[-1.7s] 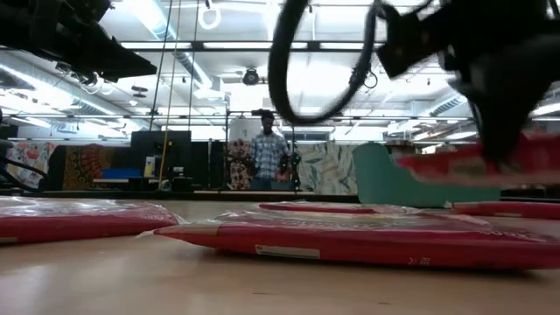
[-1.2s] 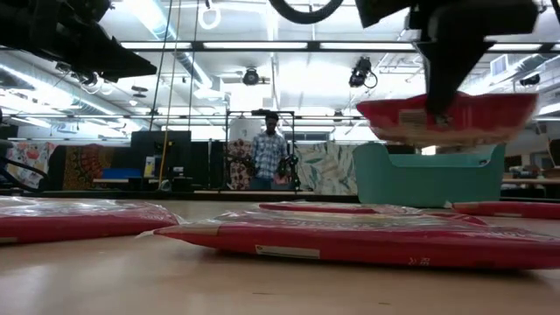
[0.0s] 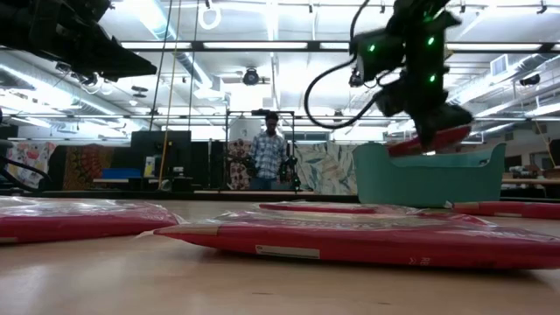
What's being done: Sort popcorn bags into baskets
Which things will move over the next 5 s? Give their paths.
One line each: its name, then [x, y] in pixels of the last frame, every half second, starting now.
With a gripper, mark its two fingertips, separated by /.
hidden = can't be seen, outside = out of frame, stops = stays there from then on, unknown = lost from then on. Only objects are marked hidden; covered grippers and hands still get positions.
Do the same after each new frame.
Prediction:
red popcorn bag: [513, 210] [513, 210] [513, 210] [513, 210] [507, 199] [494, 170] [480, 142] [459, 147] [438, 153] [425, 157] hidden
robot's right gripper: [425, 144]/[424, 143] [444, 147]/[440, 140] [449, 132]/[448, 125] [514, 184]/[509, 176] [540, 213]/[532, 198] [535, 216]/[534, 214] [483, 138]/[483, 137] [435, 112]/[435, 111] [419, 139]/[419, 138] [431, 157]/[429, 152] [395, 128]/[398, 123]

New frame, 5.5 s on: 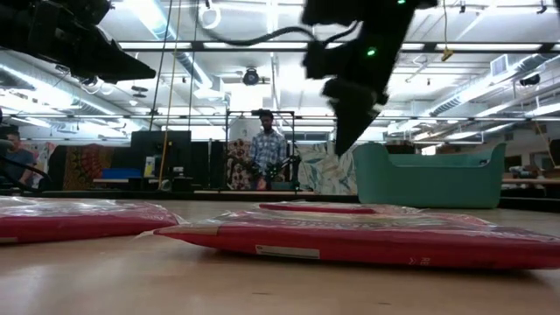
red popcorn bag: [331, 208] [331, 208] [332, 208] [334, 209] [338, 209] [341, 209] [349, 201] [366, 172] [388, 131] [408, 104] [417, 134]
robot's right gripper: [336, 153]/[342, 149] [265, 164]/[274, 157] [296, 199]/[305, 183] [309, 214]/[318, 196] [297, 213]/[308, 196] [330, 218]/[335, 199] [341, 214]/[342, 214] [348, 157]/[348, 156] [376, 108]/[376, 108] [408, 81]/[408, 81] [426, 124]/[425, 123]

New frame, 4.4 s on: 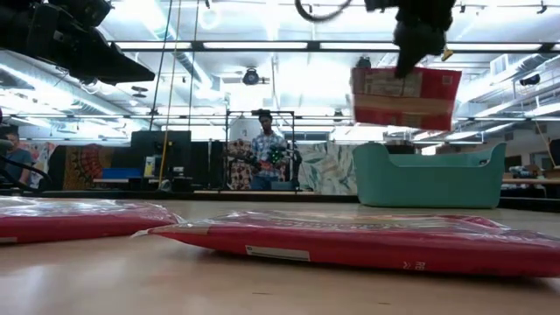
red popcorn bag: [406, 98] [415, 128] [424, 158] [426, 164] stops
red popcorn bag: [364, 243] [364, 243] [364, 243] [364, 243] [364, 243] [364, 243] [387, 234] [416, 223] [439, 214] stops
robot's right gripper: [399, 77]/[399, 77] [431, 115]/[431, 114] [416, 141]/[414, 138] [405, 123]/[407, 117] [345, 84]/[350, 94] [297, 121]/[300, 137] [391, 217]/[387, 212] [422, 179]/[418, 170] [423, 156]/[423, 151] [407, 153]/[406, 147] [424, 203]/[415, 178]

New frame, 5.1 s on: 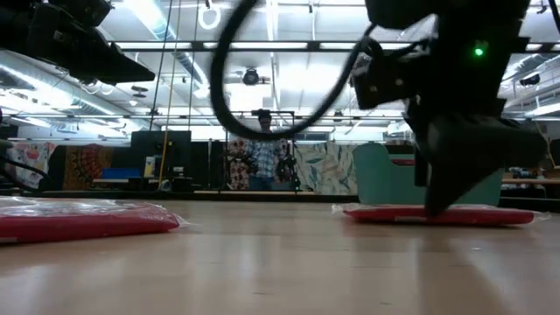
red popcorn bag: [439, 214] [438, 214] [430, 195] [418, 146] [420, 124] [427, 146] [428, 154] stops
robot's left gripper: [154, 77]/[150, 75] [154, 78]/[150, 75] [154, 78]/[150, 75] [154, 78]/[149, 76] [154, 78]/[149, 76] [154, 78]/[150, 76] [154, 78]/[149, 76] [114, 99]/[101, 90] [56, 79]/[25, 66] outside outside
robot's right gripper: [431, 211]/[421, 184] [435, 228]/[425, 204] [431, 218]/[430, 216] [420, 141]/[420, 140] [426, 112]/[425, 110] [427, 143]/[426, 140] [404, 122]/[406, 118] [354, 84]/[359, 87] [322, 77]/[327, 82] [291, 80]/[298, 84] [279, 62]/[286, 67]

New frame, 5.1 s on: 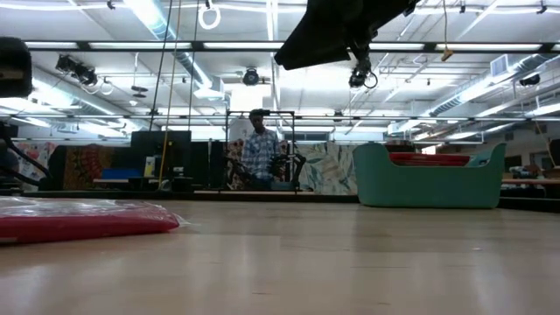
red popcorn bag: [77, 220] [76, 220] [75, 220] [97, 184] [124, 138] [160, 107] [200, 87] [231, 72] [254, 73] [321, 53] [377, 94]
robot's left gripper: outside outside outside outside [72, 79]/[72, 79] [118, 56]/[117, 55] [163, 56]/[162, 56] [184, 8]/[183, 7] [171, 20]/[156, 3] [88, 110]/[59, 98] [17, 123]/outside
robot's right gripper: [277, 59]/[285, 64] [277, 59]/[285, 64] [279, 51]/[285, 56] [245, 54]/[251, 59] [188, 54]/[209, 63] [182, 44]/[210, 60] [184, 45]/[211, 59] [206, 74]/[220, 76] [240, 76]/[241, 76] [312, 58]/[313, 57] [381, 102]/[381, 100]

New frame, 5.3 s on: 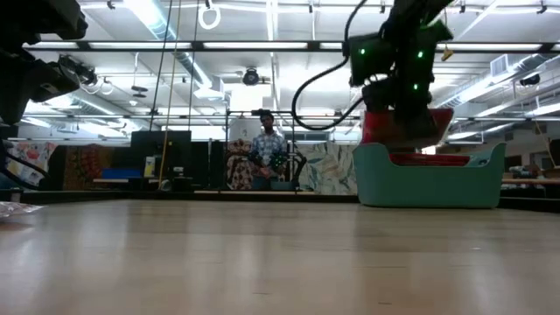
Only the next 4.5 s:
red popcorn bag: [407, 128] [413, 137] [418, 145] [422, 151] stops
red popcorn bag: [9, 210] [9, 210] [9, 210] [20, 212] [49, 216] [77, 220] [95, 223] [97, 221] [112, 213] [188, 151]
robot's left gripper: [10, 122]/outside outside outside outside outside [132, 158]/[108, 169] [76, 163]/[22, 162] [69, 197]/outside [50, 218]/[34, 225] [134, 151]/[132, 151]
robot's right gripper: [406, 134]/[406, 132] [415, 155]/[413, 150] [423, 138]/[420, 131] [400, 103]/[400, 97] [378, 79]/[379, 74] [328, 22]/[331, 25] [306, 5]/[309, 13] [292, 25]/[296, 30] [281, 0]/[283, 12] [256, 21]/[259, 28]

